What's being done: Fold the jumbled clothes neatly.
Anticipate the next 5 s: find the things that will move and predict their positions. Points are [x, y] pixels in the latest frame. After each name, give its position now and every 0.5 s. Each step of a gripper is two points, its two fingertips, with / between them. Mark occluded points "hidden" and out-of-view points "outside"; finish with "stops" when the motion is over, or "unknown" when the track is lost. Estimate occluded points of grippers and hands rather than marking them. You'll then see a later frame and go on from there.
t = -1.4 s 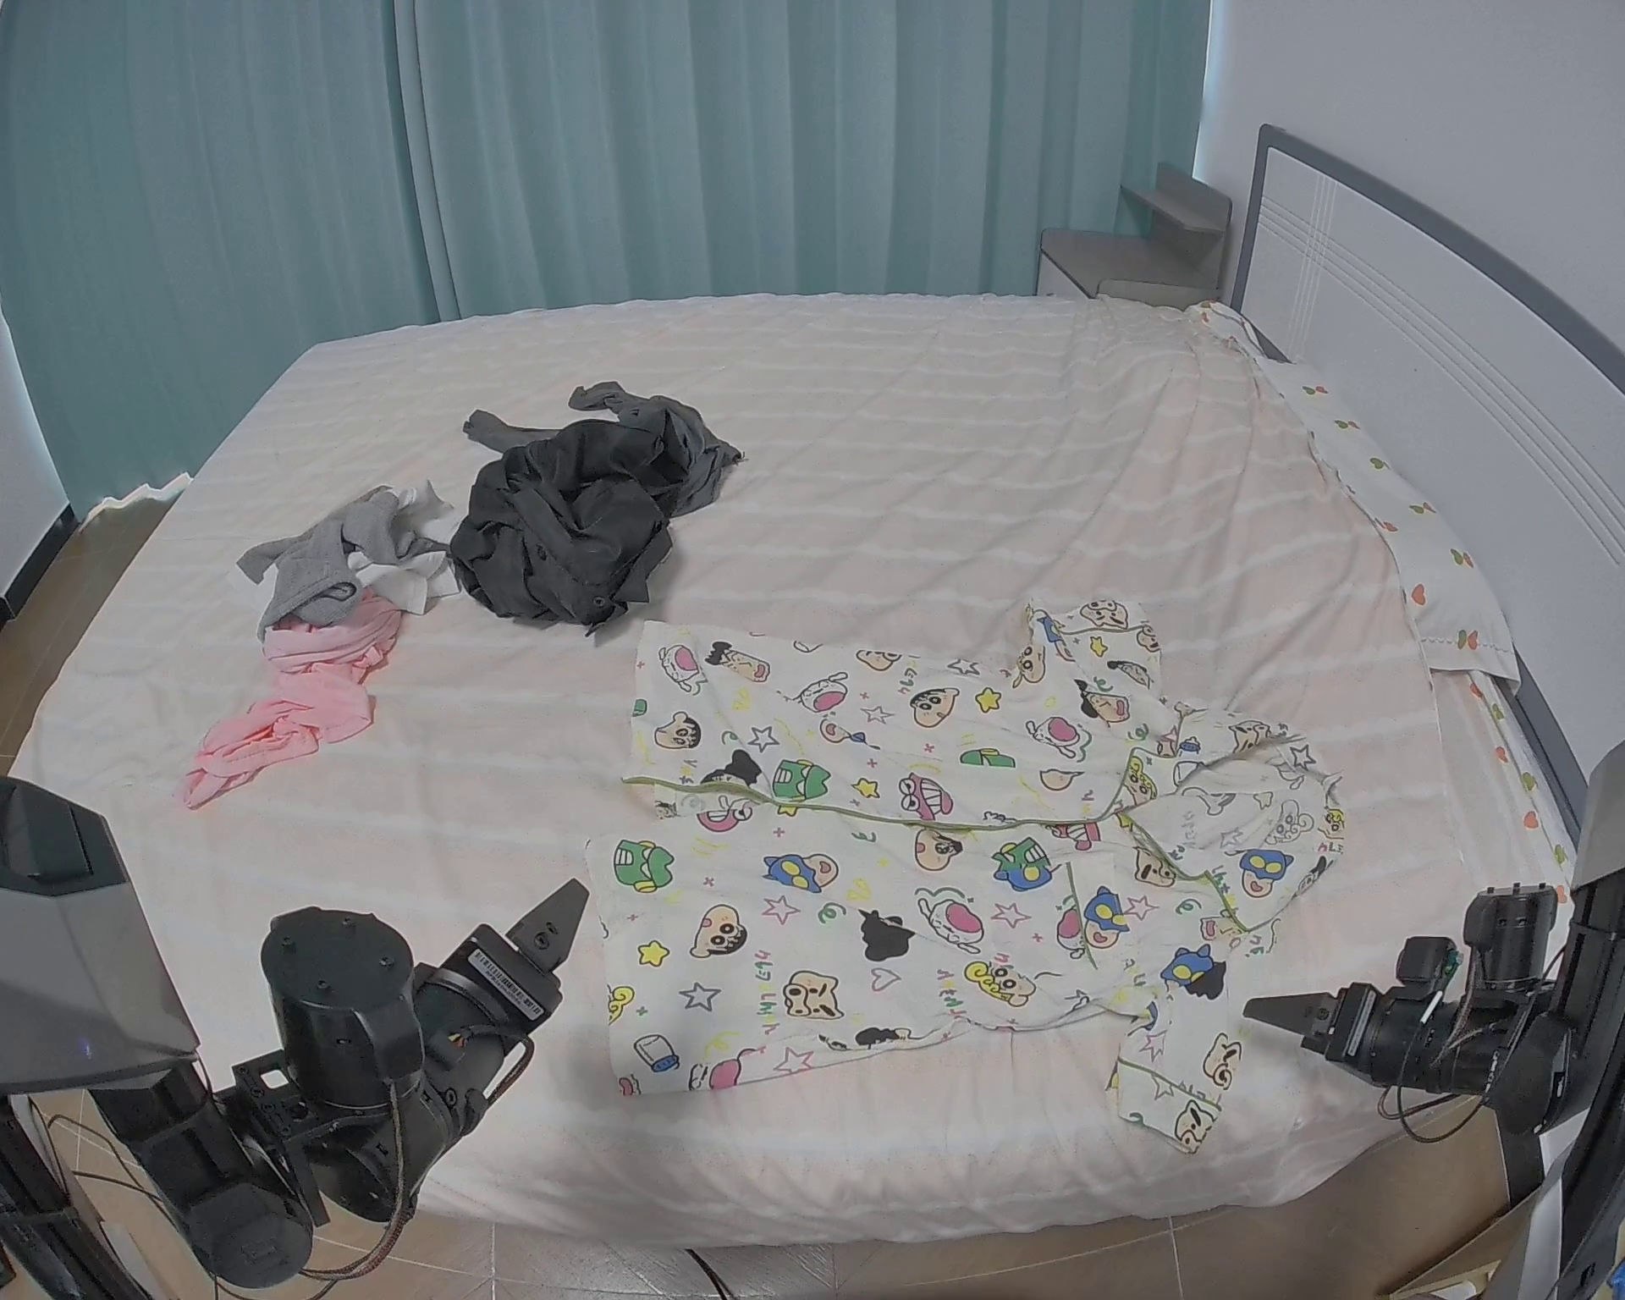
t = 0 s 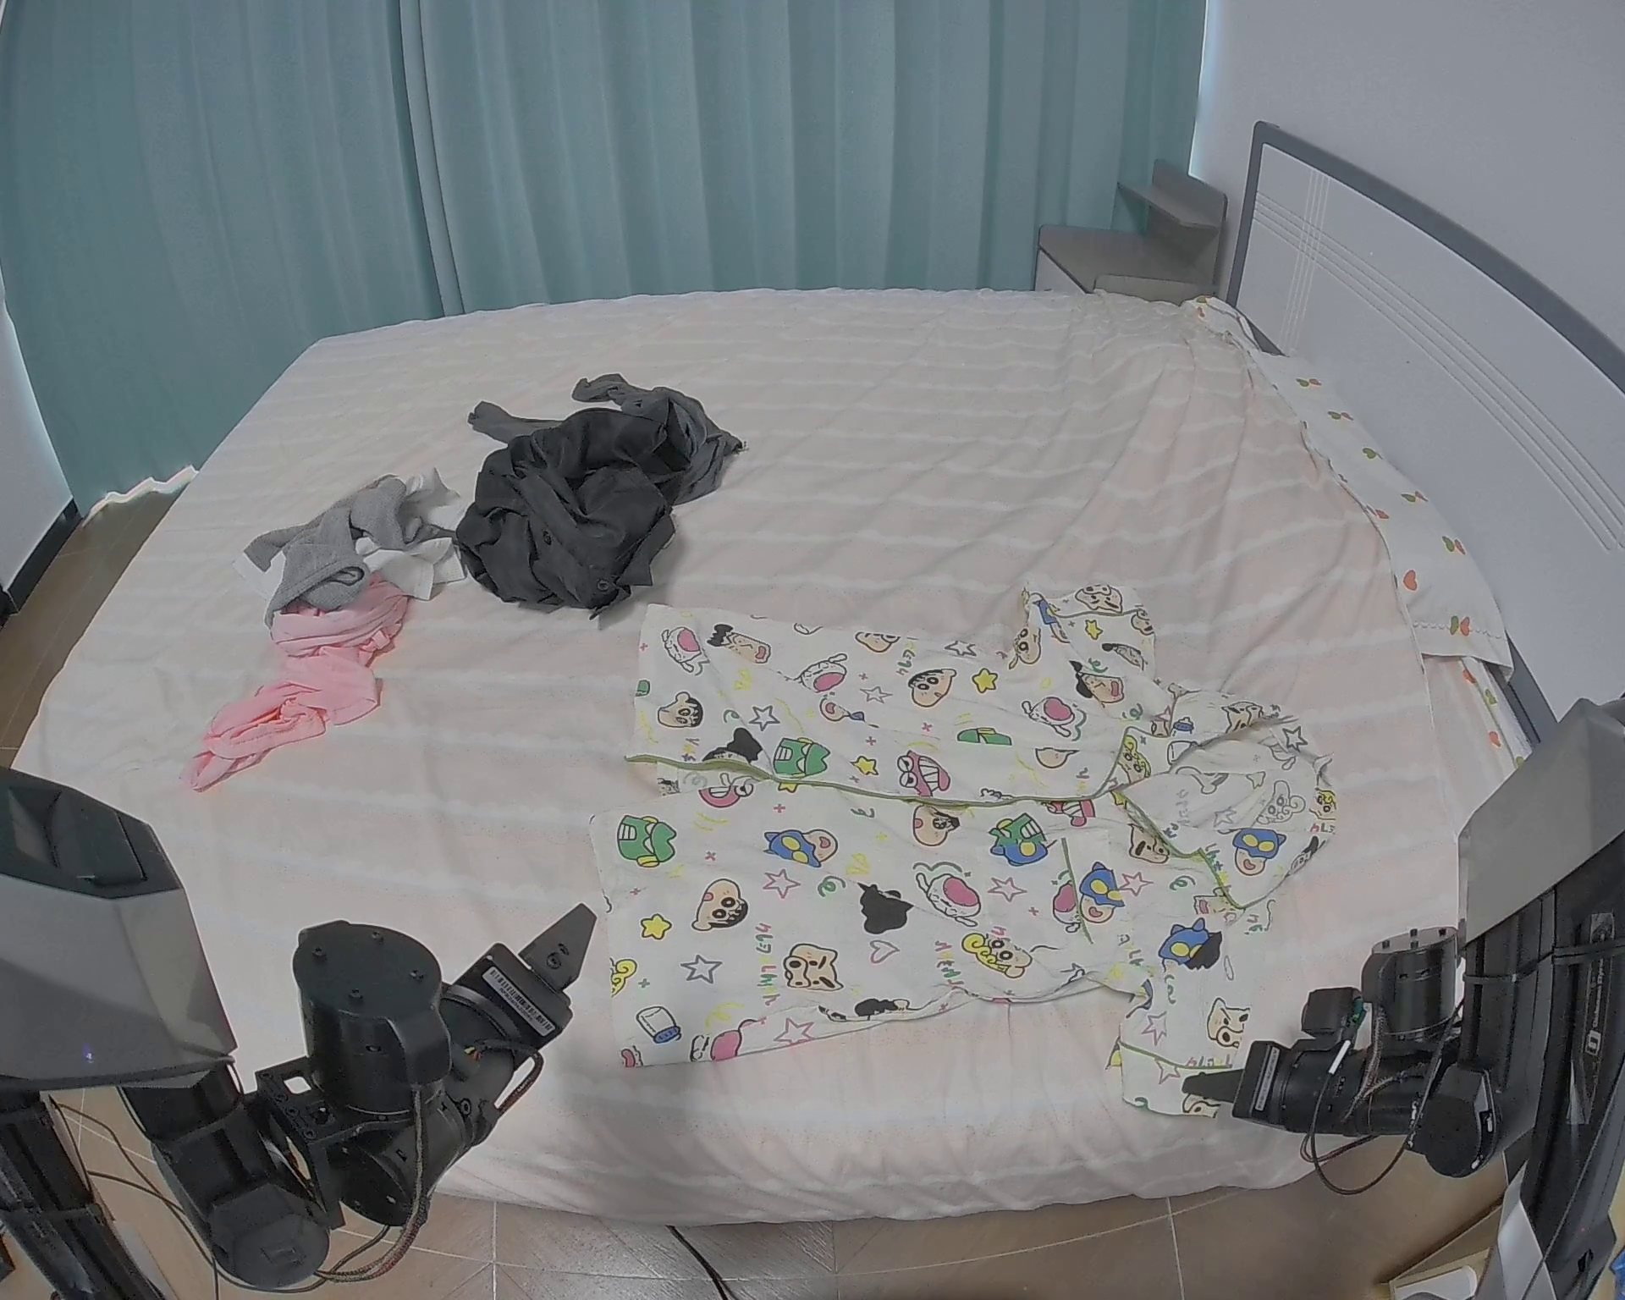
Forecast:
robot's left gripper: [491, 991]/[576, 912] [498, 1004]/[586, 929] [514, 1036]/[606, 967] [516, 1041]/[609, 974] [532, 1056]/[623, 989] [587, 1102]/[673, 1035] [608, 1061]/[698, 997] [645, 1029]/[675, 1007] [642, 1030]/[647, 1027] [587, 1041]/[591, 1038] [586, 1046]/[590, 1043]
robot's right gripper: [1187, 1073]/[1190, 1074] [1253, 1011]/[1255, 1012] [1277, 1038]/[1280, 1039] [1267, 1110]/[1270, 1111] [1257, 1084]/[1327, 1092] [1271, 1015]/[1330, 1042] [1267, 1010]/[1324, 1042] [1267, 1009]/[1324, 1041] [1265, 1014]/[1322, 1046] [1251, 1035]/[1311, 1064] [1198, 1055]/[1266, 1071]

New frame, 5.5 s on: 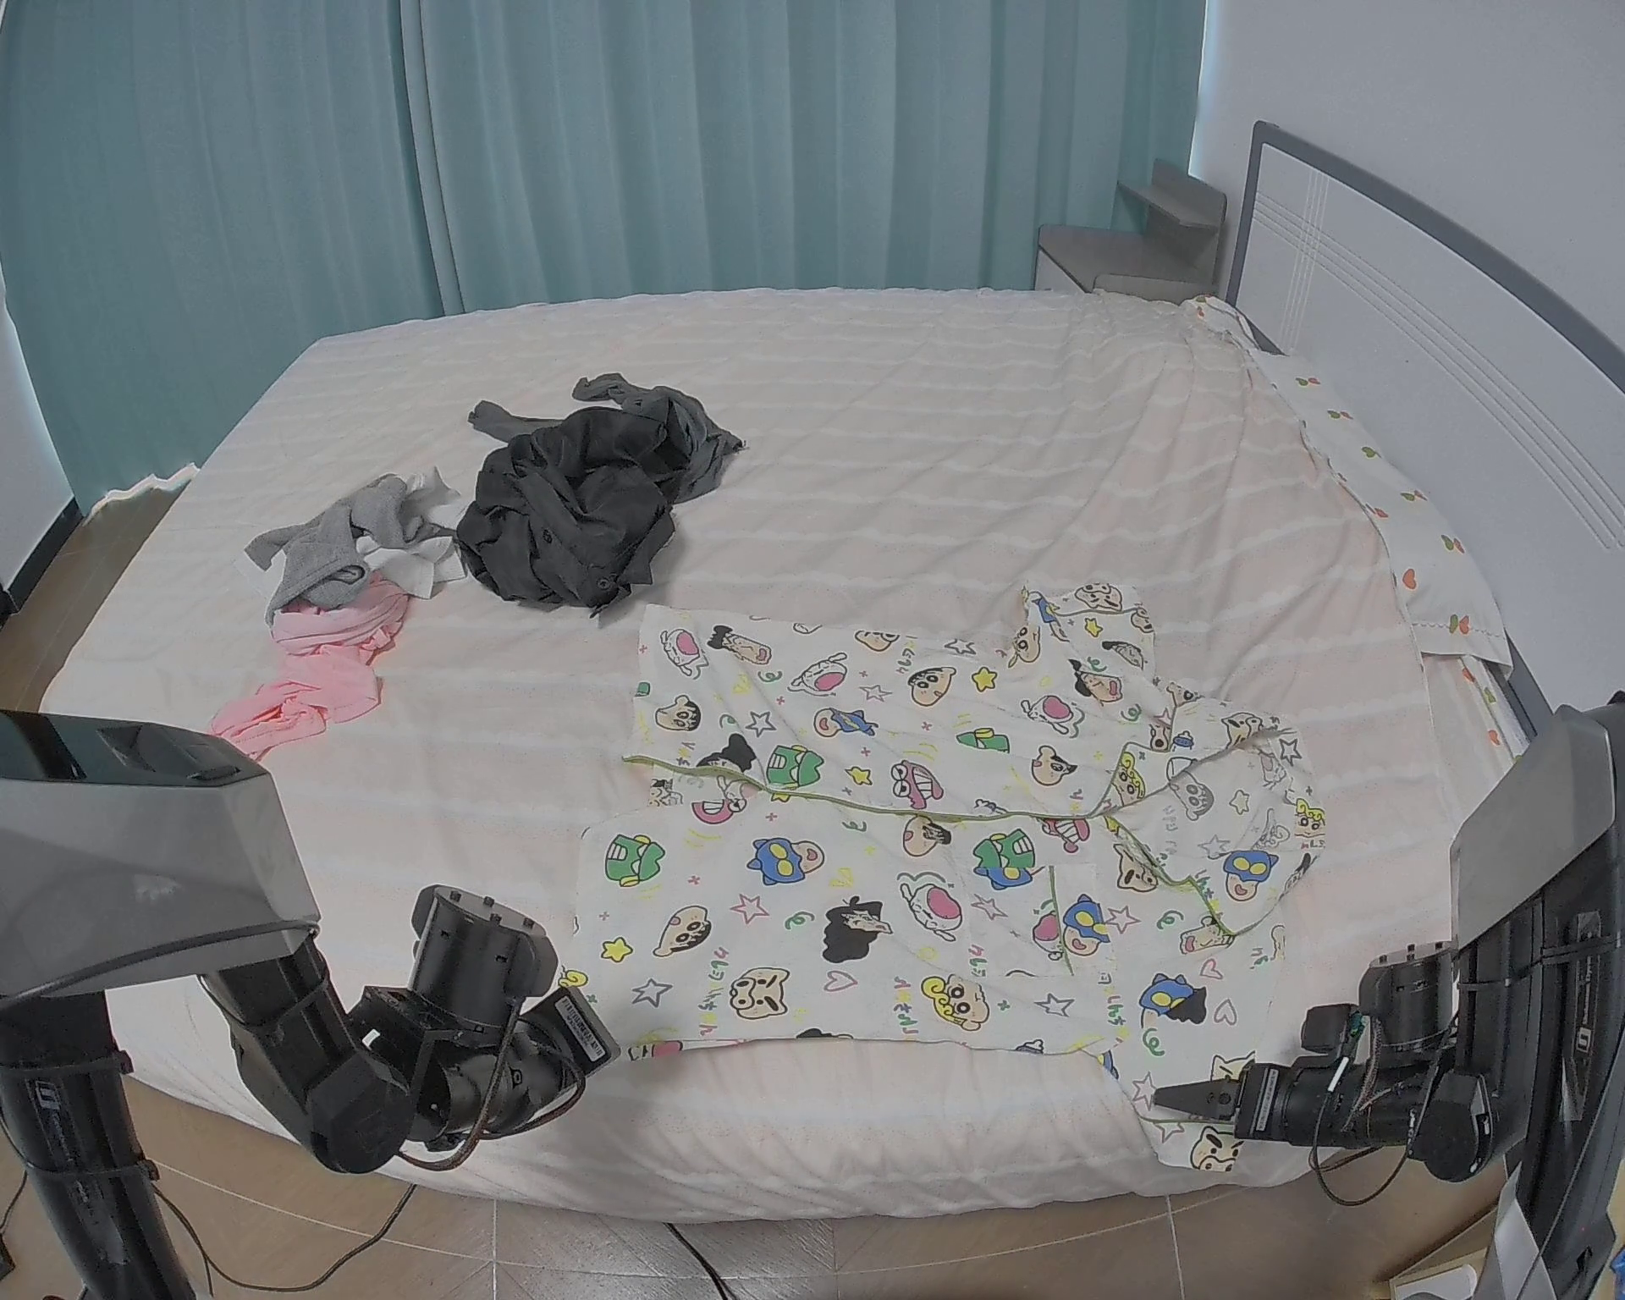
white cartoon-print hooded garment: [939, 848] [939, 848] [937, 866] [934, 884] [932, 901] [934, 919] [934, 924] [936, 897] [945, 863] [945, 845] [945, 834]
robot's left gripper: [587, 1045]/[591, 1043] [588, 1045]/[593, 1042] [585, 1062]/[589, 1059] [578, 1096]/[582, 1093] [564, 1134]/[569, 1131] [570, 1161]/[575, 1159] [578, 1173]/[583, 1171] [615, 1073]/[620, 1070] [628, 933]/[633, 929] [642, 868]/[647, 864] [635, 837]/[638, 833]
robot's right gripper: [1159, 1087]/[1231, 1098] [1175, 1092]/[1190, 1095] [1198, 1101]/[1202, 1101] [1213, 1135]/[1217, 1136] [1222, 1155]/[1226, 1156] [1231, 1180]/[1235, 1180] [1238, 1180]/[1242, 1180] [1248, 1042]/[1251, 1042] [1250, 958]/[1253, 959] [1235, 886]/[1238, 889] [1242, 841]/[1245, 843]

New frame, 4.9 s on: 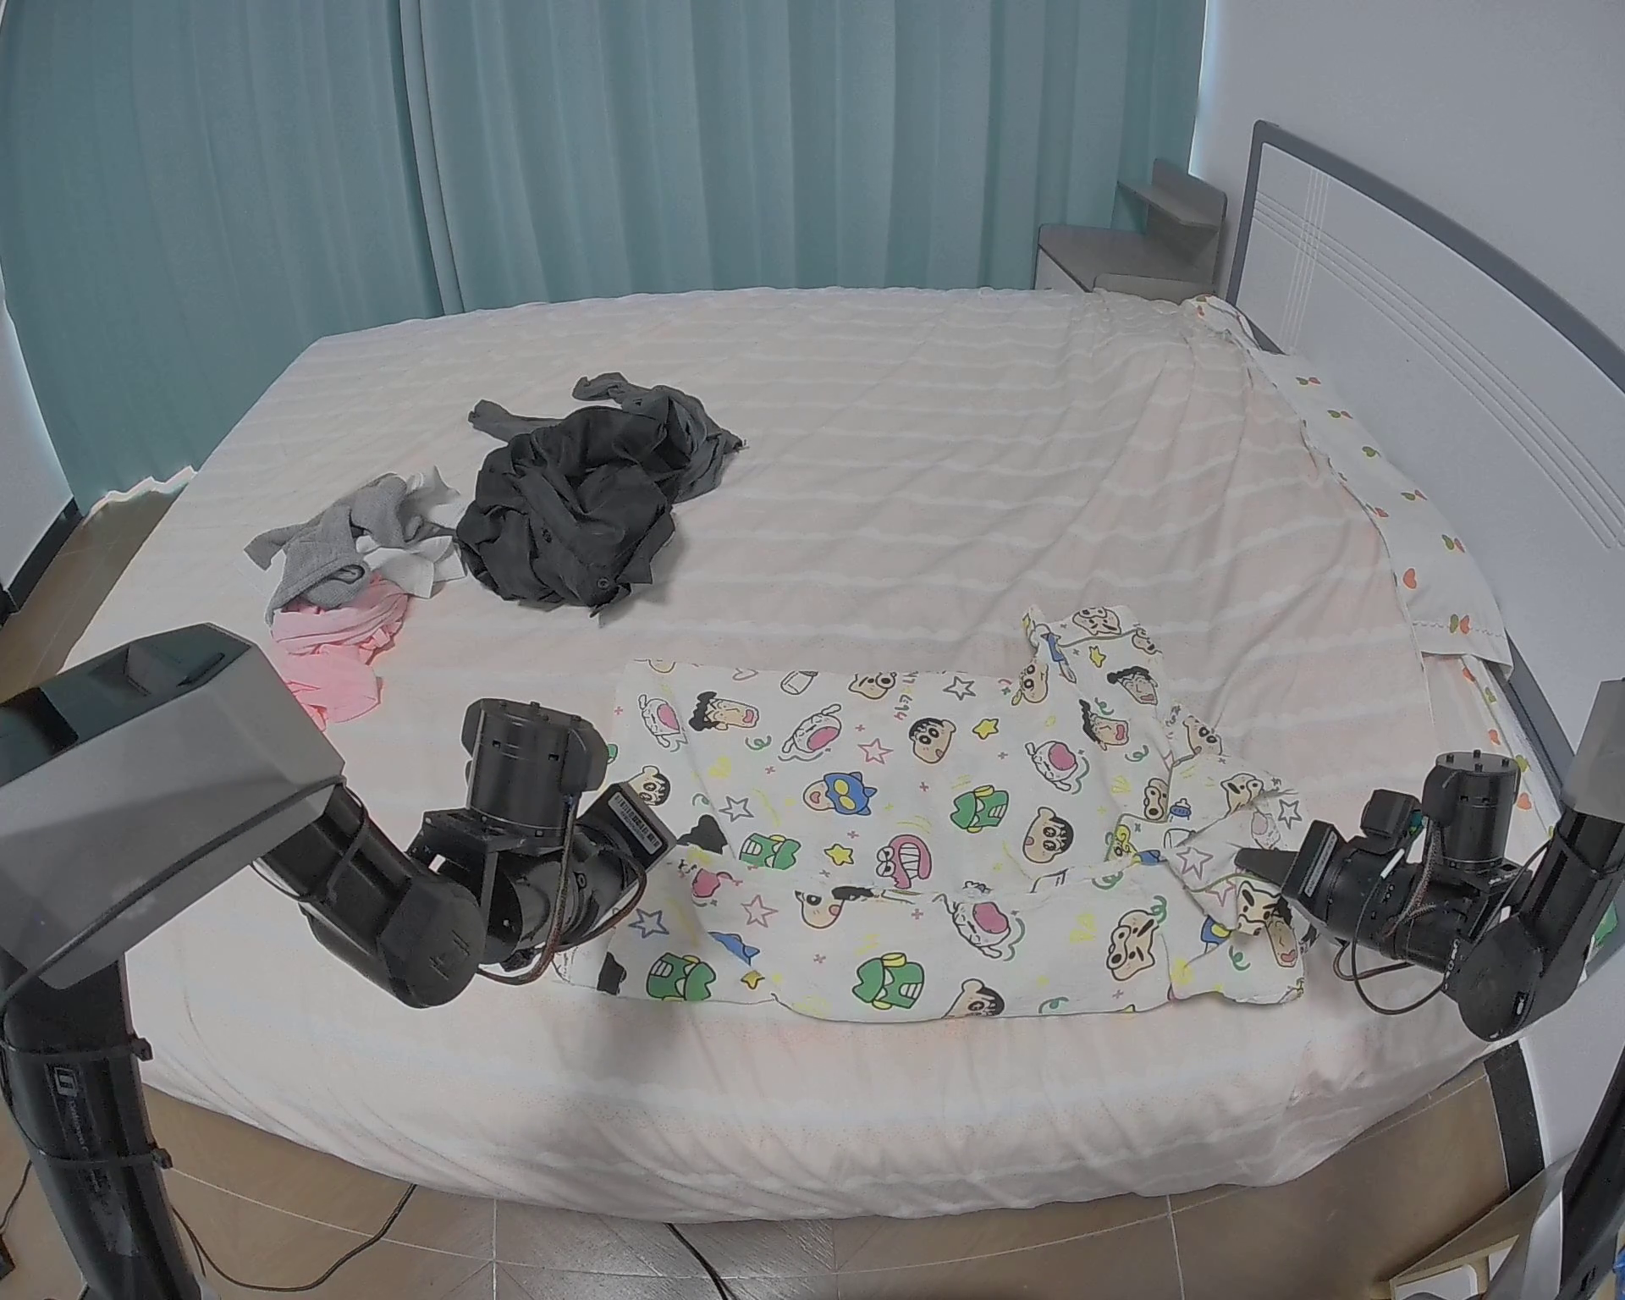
robot's left gripper: [638, 842]/[642, 838] [616, 832]/[620, 828] [617, 827]/[620, 823] [581, 860]/[656, 776] [571, 879]/[648, 794] [570, 902]/[650, 819] [555, 926]/[633, 842] [537, 957]/[605, 866] [538, 997]/[601, 905] [538, 1009]/[602, 919] [538, 1012]/[602, 922]
robot's right gripper: [1240, 845]/[1243, 848] [1247, 837]/[1249, 840] [1241, 834]/[1244, 836] [1240, 830]/[1242, 833] [1247, 813]/[1249, 816] [1242, 781]/[1281, 851] [1262, 799]/[1300, 873] [1183, 798]/[1242, 870] [1147, 791]/[1208, 866] [1195, 775]/[1259, 842] [1158, 779]/[1227, 832]

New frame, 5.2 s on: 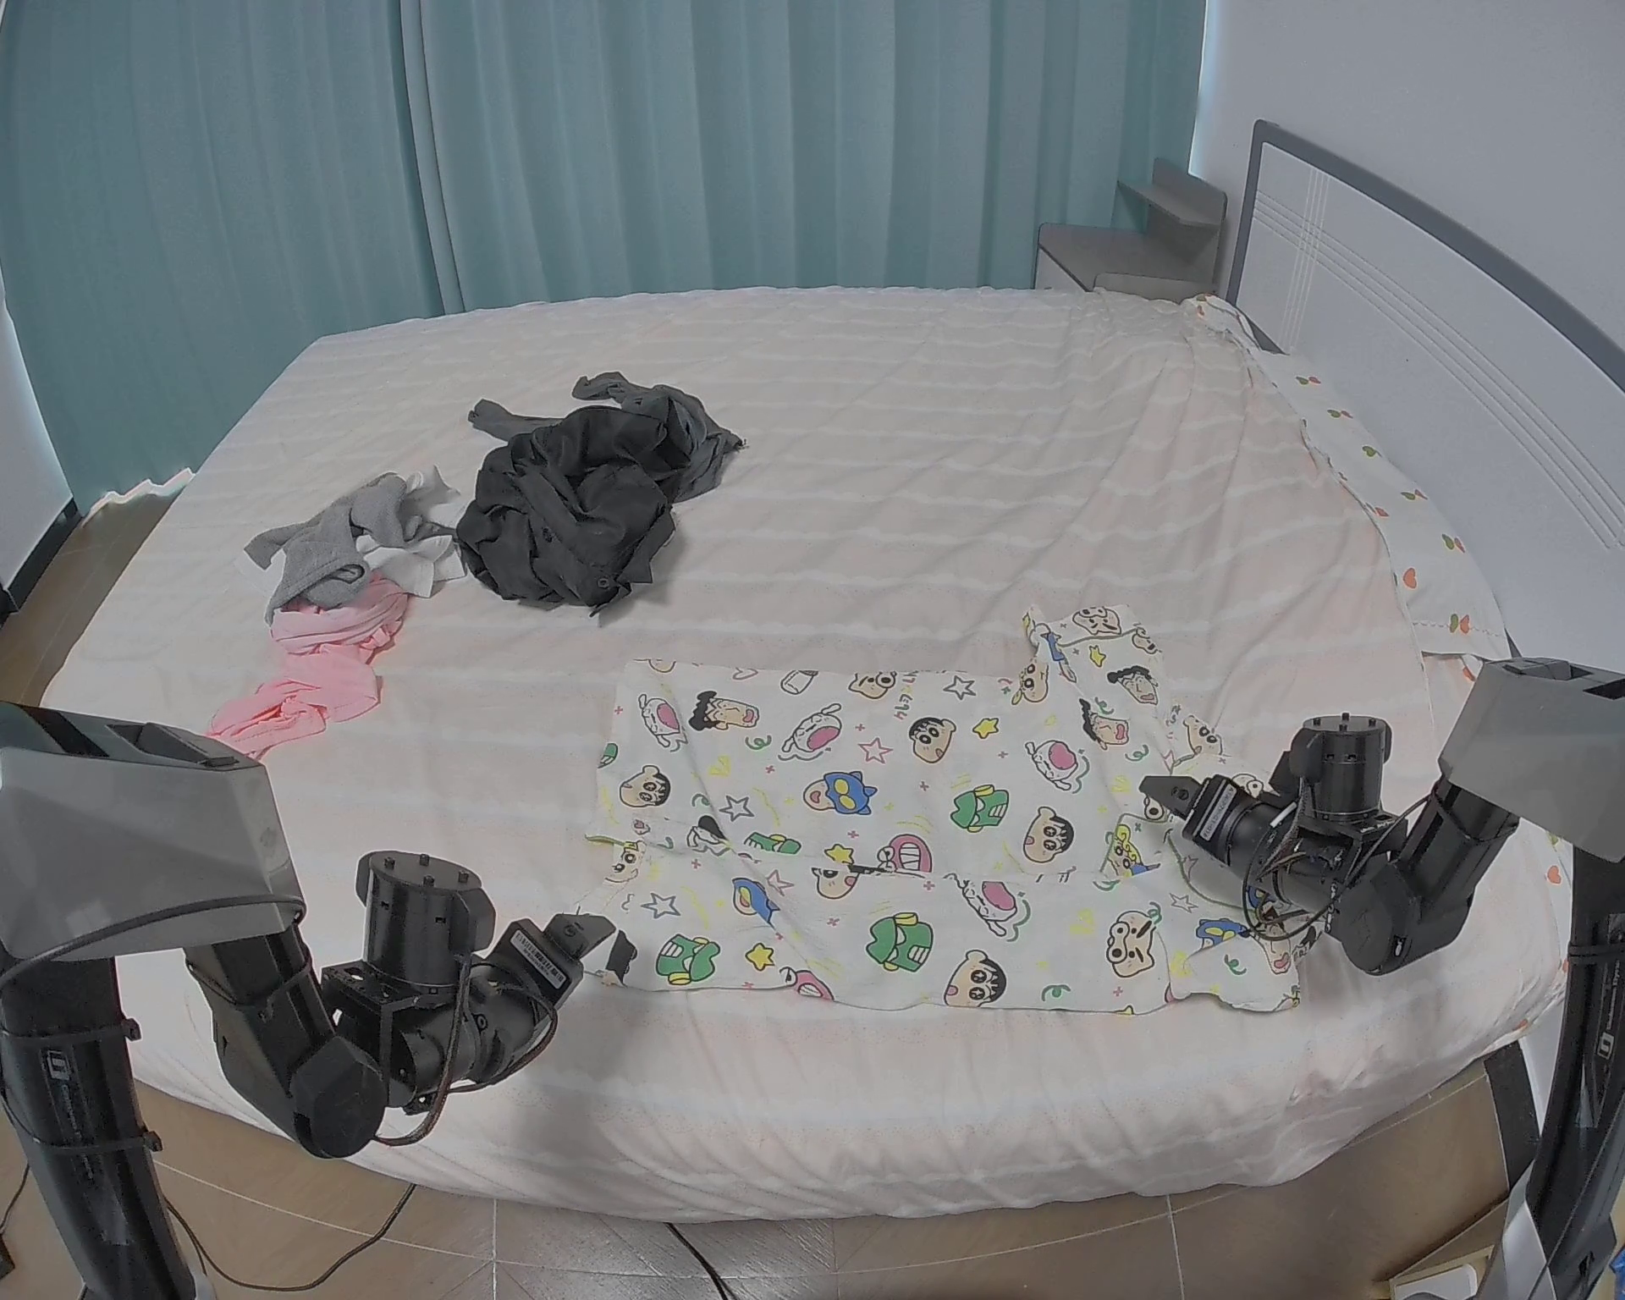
robot's right gripper: [1146, 774]/[1216, 826] [1163, 812]/[1183, 823] [1171, 805]/[1175, 807] [1135, 778]/[1139, 780] [1108, 759]/[1112, 760] [1083, 714]/[1163, 745] [1249, 805]/[1309, 830] [1233, 902]/[1294, 908] [1205, 899]/[1267, 903] [1245, 904]/[1248, 904] [1277, 874]/[1280, 874]

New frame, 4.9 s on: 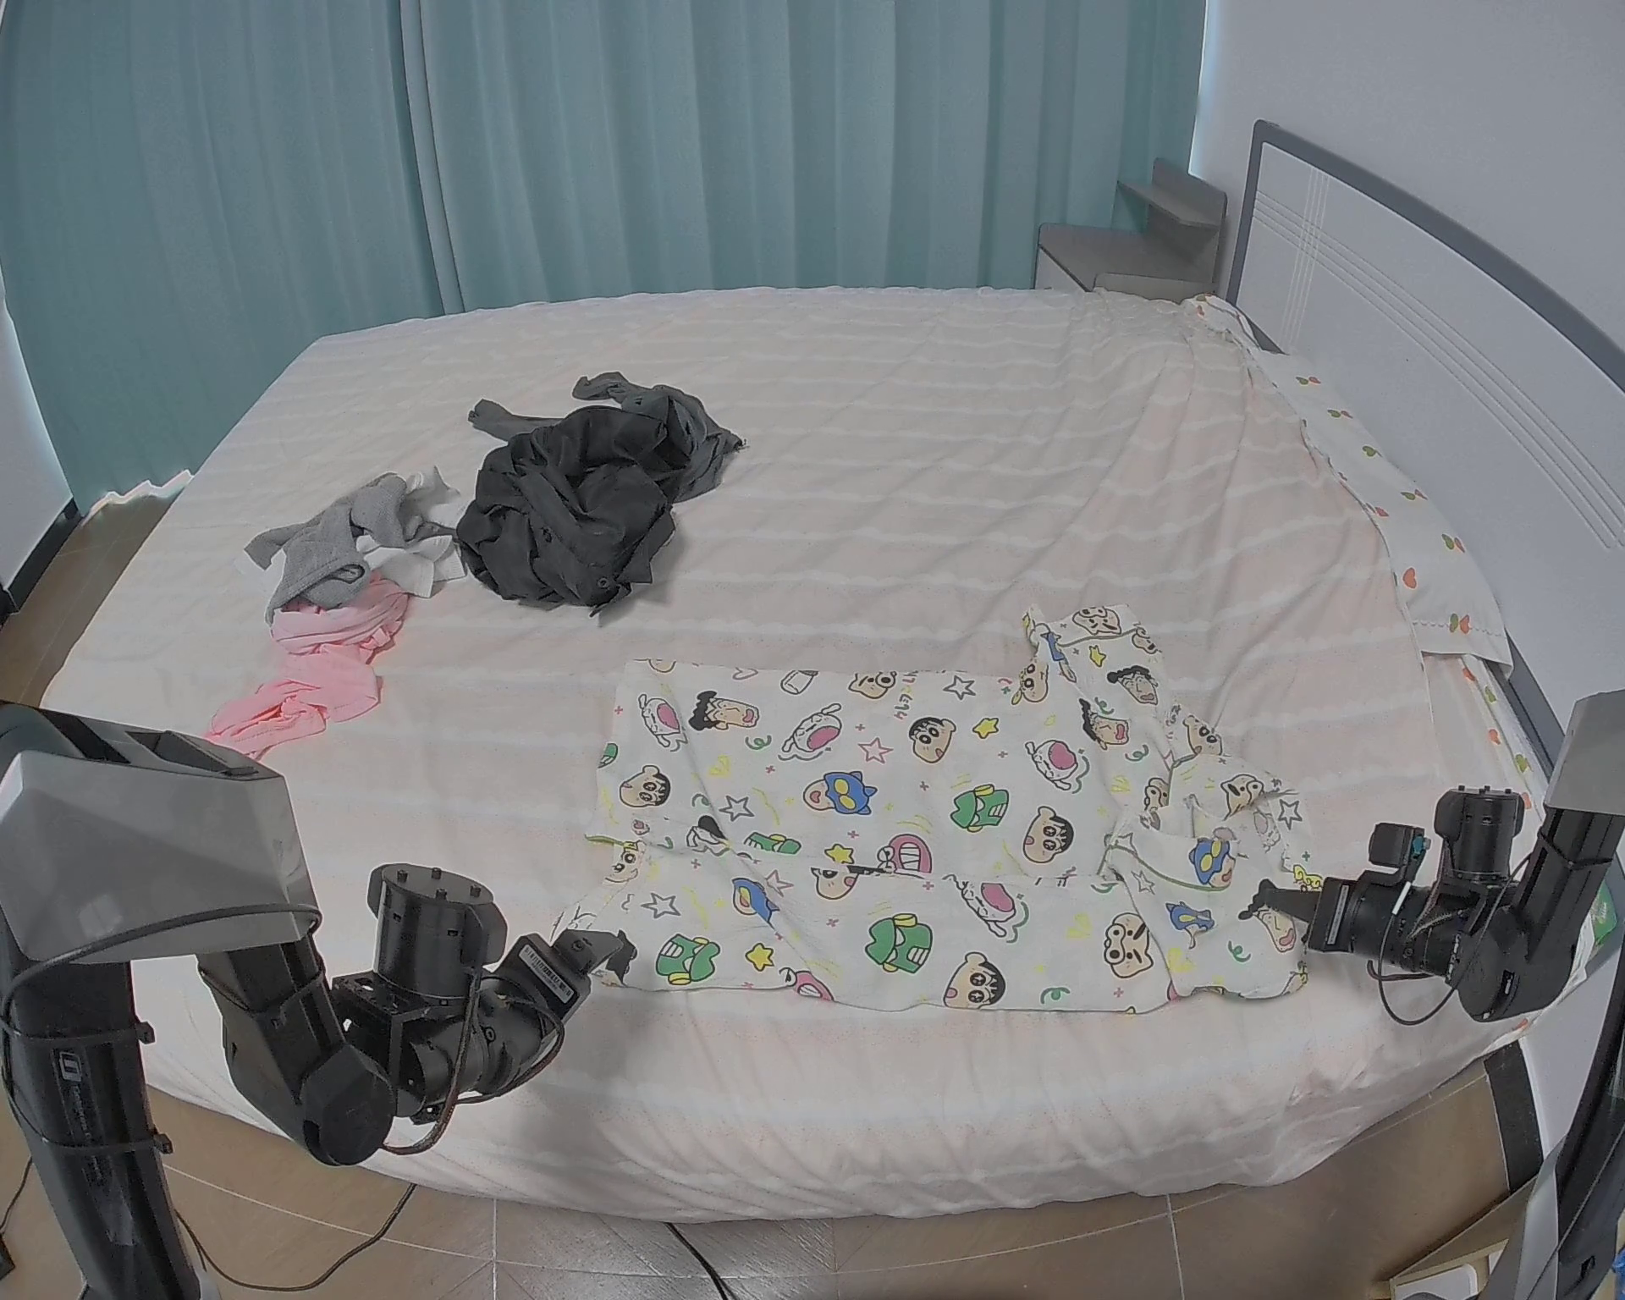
white cartoon-print hooded garment: [945, 830] [945, 830] [945, 830] [945, 832] [951, 890] [956, 922] stops
robot's left gripper: [544, 1028]/[610, 940] [543, 1028]/[610, 940] [547, 1027]/[615, 940] [556, 991]/[618, 903] [557, 1002]/[625, 921] [564, 1006]/[638, 934] [569, 1020]/[646, 954] [568, 1035]/[684, 1031] [591, 1022]/[720, 1046] [607, 979]/[736, 1021] [615, 1037]/[743, 1068]
robot's right gripper: [1269, 885]/[1272, 885] [1299, 885]/[1301, 886] [1297, 884]/[1300, 885] [1206, 837]/[1271, 847] [1194, 832]/[1267, 841] [1207, 874]/[1287, 844] [1159, 938]/[1235, 888] [1168, 953]/[1246, 901] [1170, 954]/[1248, 899] [1167, 977]/[1244, 914] [1166, 996]/[1244, 934]

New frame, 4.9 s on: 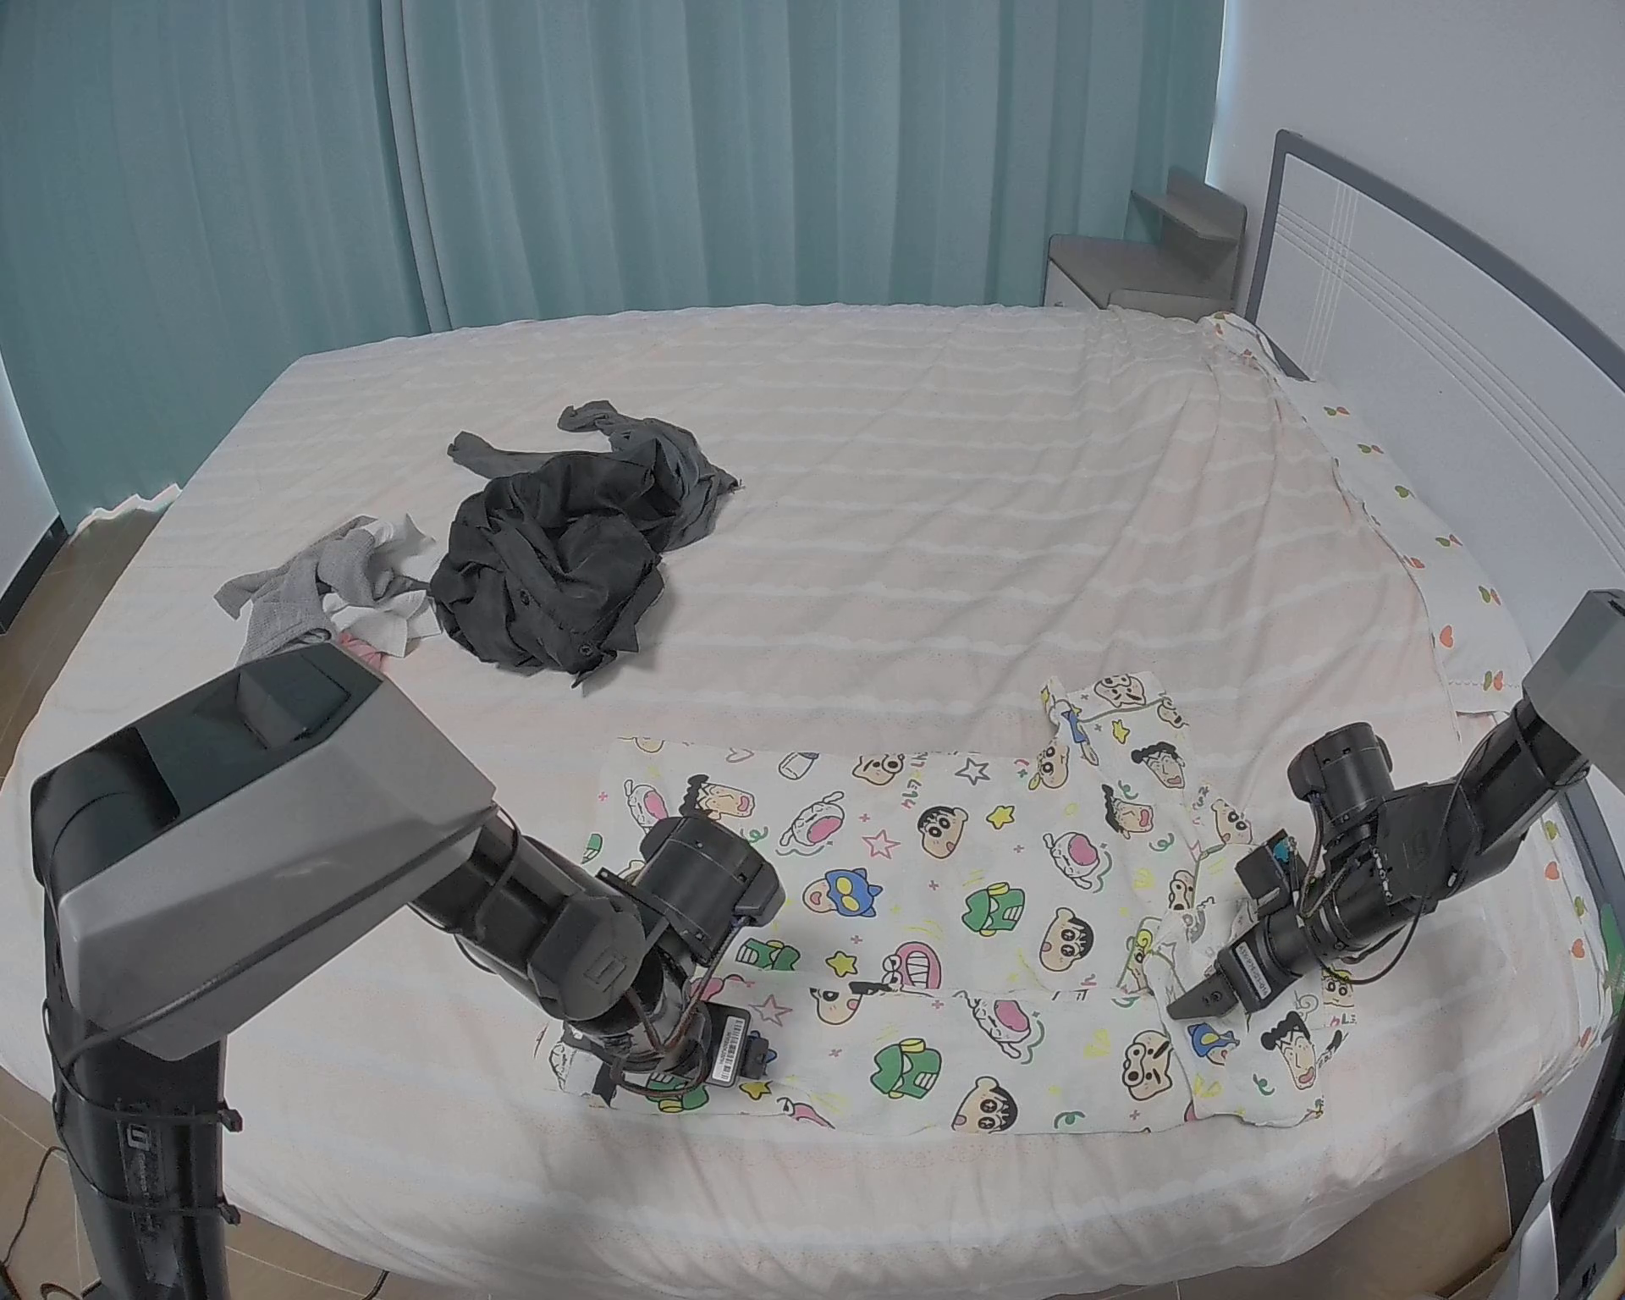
robot's left gripper: [617, 1030]/[745, 1061] [610, 1048]/[738, 1074] [603, 1051]/[732, 1075] [596, 1055]/[725, 1077] [593, 1062]/[721, 1085] [590, 1072]/[718, 1094] stops
robot's right gripper: [1169, 997]/[1247, 934] [1187, 969]/[1231, 938] [1225, 950]/[1229, 947] [1248, 932]/[1252, 929] [1246, 984]/[1250, 981] [1239, 1070]/[1243, 1067] [1248, 1113]/[1252, 1109] [1215, 1175]/[1290, 1102] [1244, 972]/[1323, 924] [1157, 947]/[1234, 934] [1148, 1050]/[1226, 1028]

